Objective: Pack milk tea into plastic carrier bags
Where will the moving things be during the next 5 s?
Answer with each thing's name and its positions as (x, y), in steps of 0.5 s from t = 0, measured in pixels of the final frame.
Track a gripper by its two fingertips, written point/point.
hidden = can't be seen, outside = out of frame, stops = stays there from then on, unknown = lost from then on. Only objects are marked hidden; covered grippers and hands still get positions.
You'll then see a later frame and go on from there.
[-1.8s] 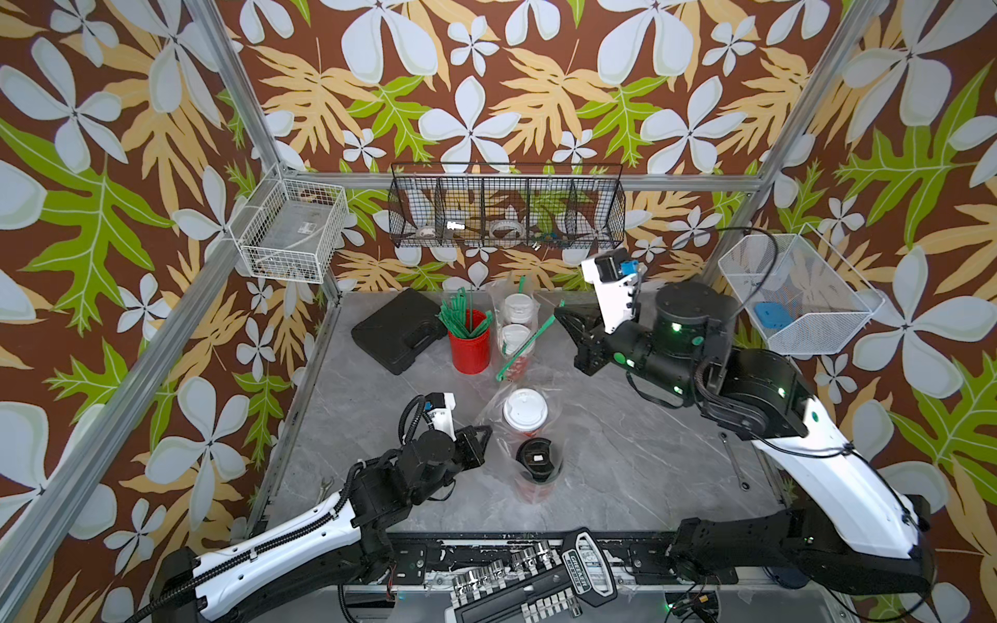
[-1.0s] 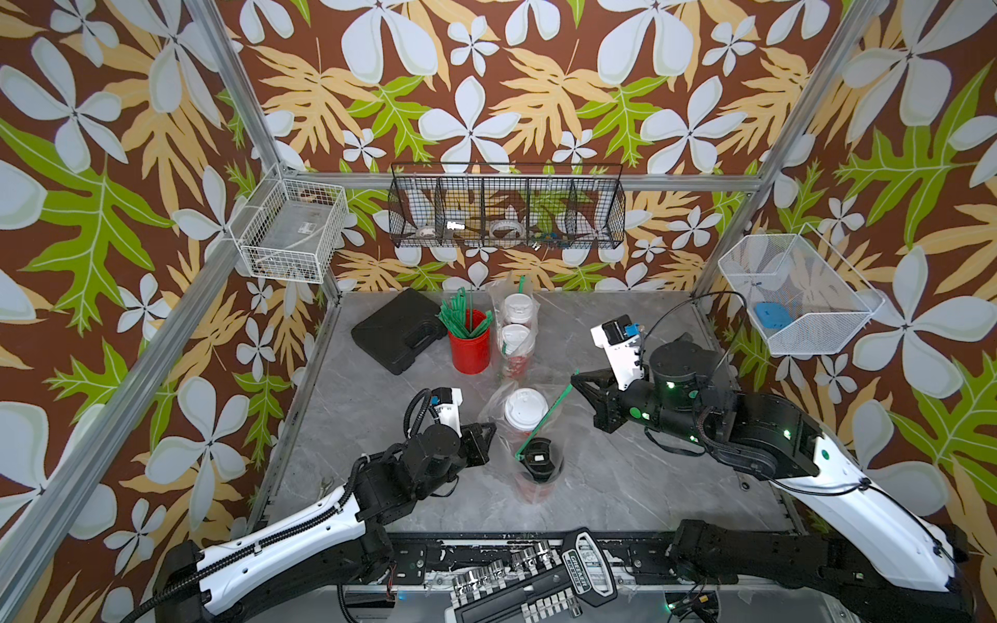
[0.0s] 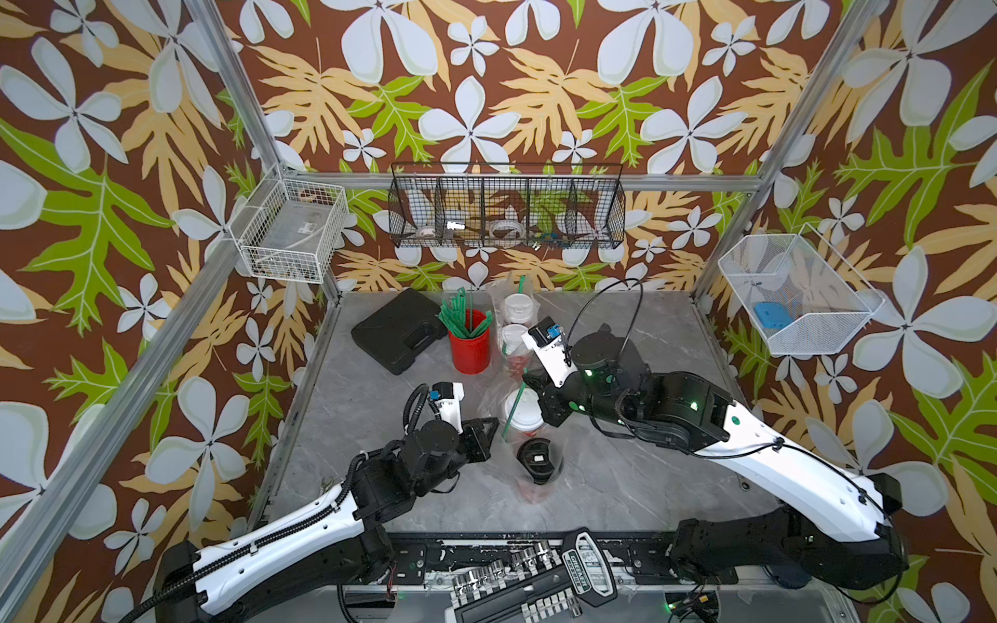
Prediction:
green wrapped straw: (516, 407) (517, 404) (519, 409) (520, 416) hidden hidden hidden (522, 433) stops
robot's right gripper: (524, 379)/(525, 378) (525, 379)/(526, 378) (533, 377)/(534, 376) (521, 395)/(522, 394) (513, 409)/(514, 408) (517, 427)/(518, 425) (507, 433)/(527, 411) (500, 351)/(521, 336) (453, 313)/(462, 308) (441, 328)/(448, 324) (452, 316)/(456, 314)

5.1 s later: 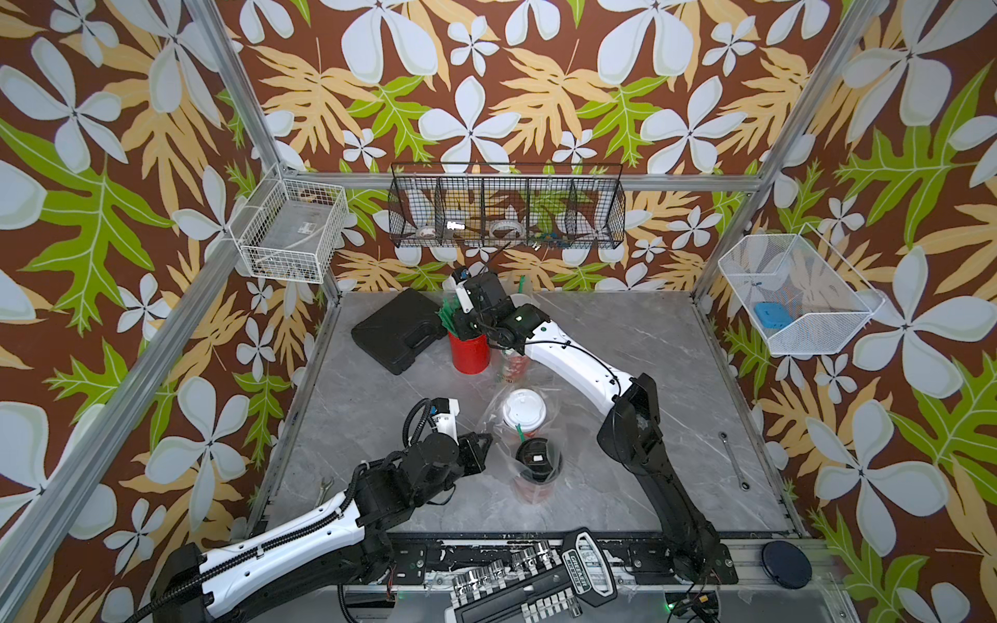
green wrapped straw: hidden hidden hidden hidden (466, 321) (468, 319) (481, 316) (518, 312) (558, 366) (563, 415) (555, 434)
robot's right gripper: (454, 316)/(460, 313) (456, 324)/(463, 321) (451, 329)/(461, 324) (455, 309)/(464, 307) (455, 313)/(458, 312) (460, 299)/(461, 298) (471, 290)/(473, 289) (521, 291)/(523, 291) (580, 356)/(581, 355) (578, 399)/(579, 398) (562, 420)/(563, 419)

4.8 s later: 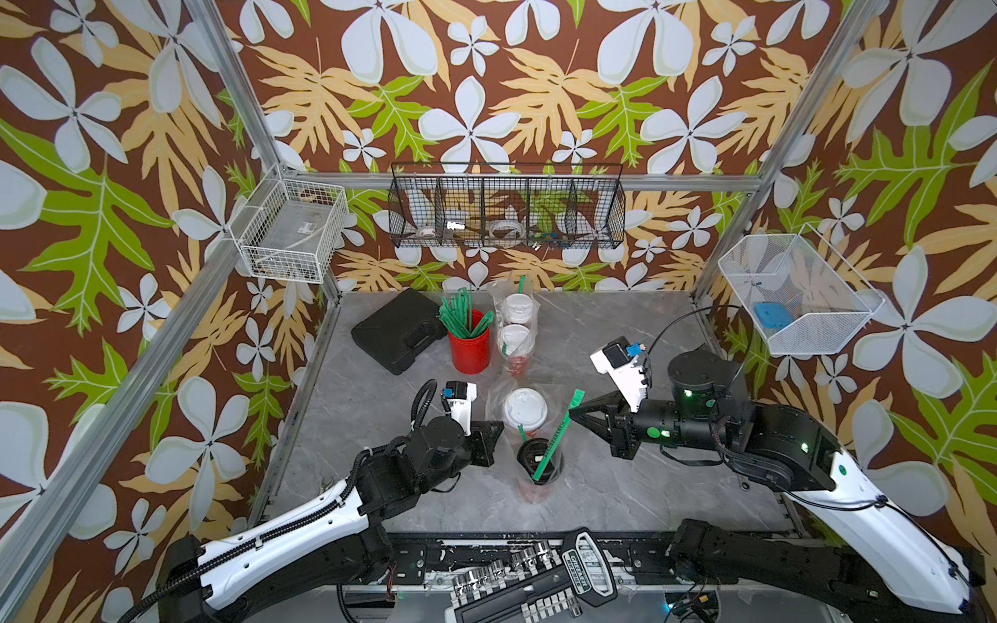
green wrapped straw: (558, 435) (552, 432) (544, 438) (537, 445) (527, 449) (527, 449) (528, 452) hidden hidden hidden (536, 481)
robot's right gripper: (569, 415)/(570, 414) (562, 410)/(563, 409) (552, 420)/(553, 419) (543, 430)/(544, 428) (541, 452)/(542, 451) (536, 448)/(554, 416) (517, 411)/(523, 402) (521, 438)/(522, 436) (515, 469)/(516, 467) (516, 482)/(525, 459) (522, 460)/(535, 428)

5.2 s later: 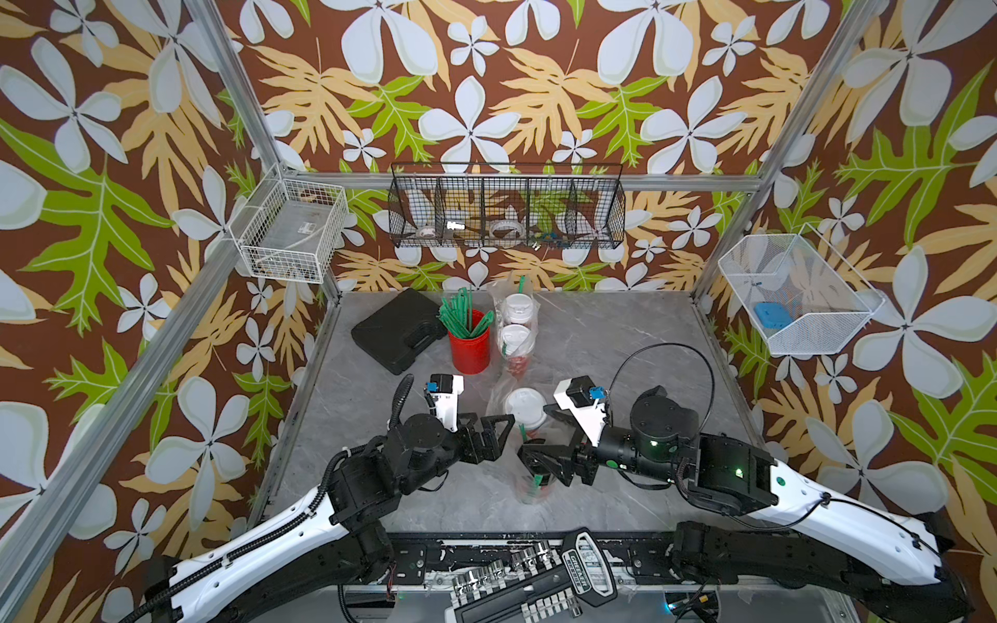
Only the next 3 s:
robot's left gripper: (478, 416)/(513, 419) (425, 384)/(464, 387) (373, 362)/(418, 349) (352, 397)/(389, 378) (355, 387)/(393, 372) stops
robot's right gripper: (525, 447)/(544, 412) (574, 355)/(618, 338) (637, 336)/(680, 343) (651, 385)/(693, 392) (648, 388)/(689, 394) (634, 377)/(674, 378) (635, 377)/(675, 378)

